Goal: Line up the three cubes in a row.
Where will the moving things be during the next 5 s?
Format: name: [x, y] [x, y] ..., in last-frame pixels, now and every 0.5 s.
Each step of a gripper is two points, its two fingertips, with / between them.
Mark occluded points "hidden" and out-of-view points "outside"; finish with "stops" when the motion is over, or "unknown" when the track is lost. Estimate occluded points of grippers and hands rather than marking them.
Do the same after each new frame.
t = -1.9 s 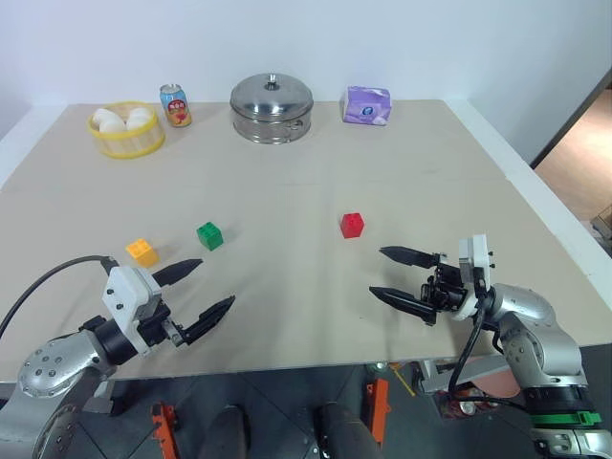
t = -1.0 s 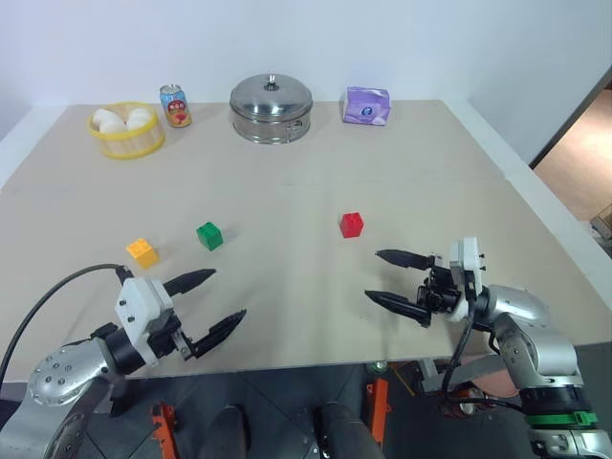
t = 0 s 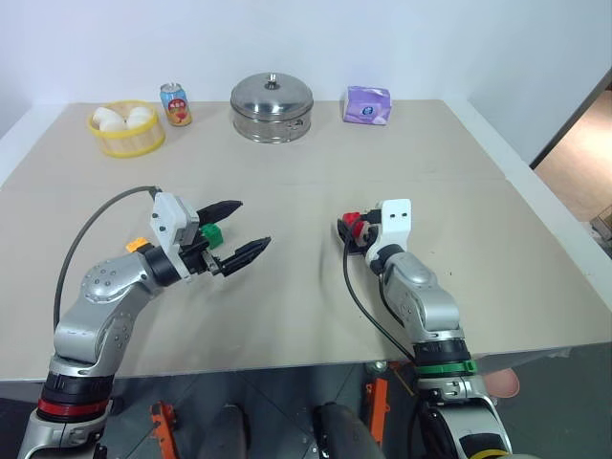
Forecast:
red cube: [352, 225] [359, 225] [357, 262] [346, 288] [341, 296] stops
green cube: [209, 235] [209, 235] [209, 235] [209, 235] [209, 235] [209, 235] [209, 235] [209, 235] [208, 235] [249, 269] [271, 289]
left gripper: [243, 203]/[272, 238] [248, 201]/[276, 238] [257, 234]/[273, 279] [260, 267]/[268, 317] [257, 269]/[268, 320] [237, 243]/[256, 287] [207, 217]/[232, 246] [203, 227]/[228, 249] [206, 229]/[223, 242] [249, 261]/[263, 281] [273, 279]/[283, 301]
right gripper: [359, 218]/[338, 219] [363, 217]/[343, 218] [346, 255]/[341, 269] [327, 281]/[330, 303] [319, 288]/[327, 318] [315, 263]/[328, 307] [311, 223]/[316, 269] [315, 197]/[307, 237] [317, 195]/[308, 235] [340, 229]/[341, 275] [343, 232]/[346, 282]

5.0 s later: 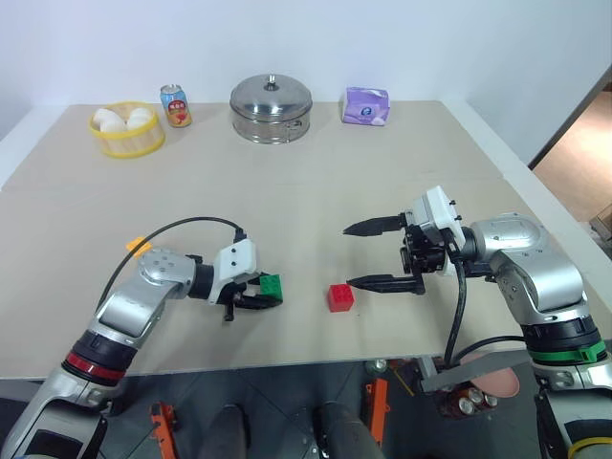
green cube: [271, 289] [277, 294] [279, 299] stops
yellow cube: [142, 252] [142, 252] [142, 252] [142, 252] [142, 252] [141, 251] [139, 249] [160, 259] [208, 284] [220, 298] [222, 302]
left gripper: [273, 279]/[283, 301] [278, 285]/[289, 307] [285, 284]/[292, 321] [247, 250]/[257, 290] [154, 233]/[173, 264] [130, 236]/[153, 259] [134, 242]/[155, 256] [159, 255]/[177, 269] [208, 276]/[223, 298] [222, 289]/[233, 314] [228, 290]/[233, 323]
right gripper: [343, 232]/[346, 282] [343, 232]/[345, 281] [343, 232]/[346, 282] [343, 218]/[349, 270] [317, 208]/[322, 260] [312, 207]/[316, 257] [313, 207]/[316, 256] [317, 209]/[320, 260] [332, 219]/[337, 270] [337, 222]/[341, 273] [340, 221]/[343, 272]

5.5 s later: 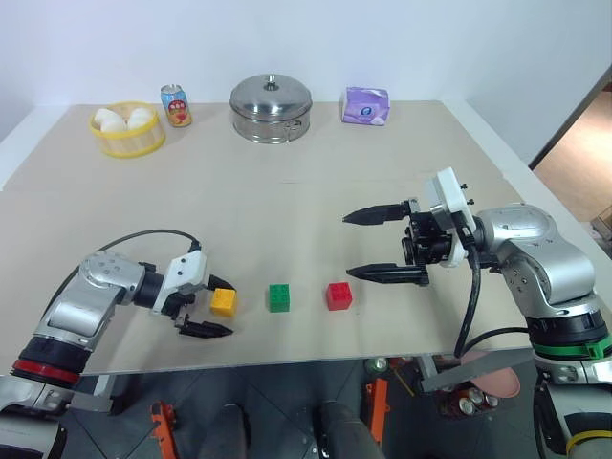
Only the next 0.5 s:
left gripper: [235, 290]/[233, 332] [181, 190]/[210, 212]
right gripper: [342, 220]/[346, 272] [376, 186]/[356, 212]

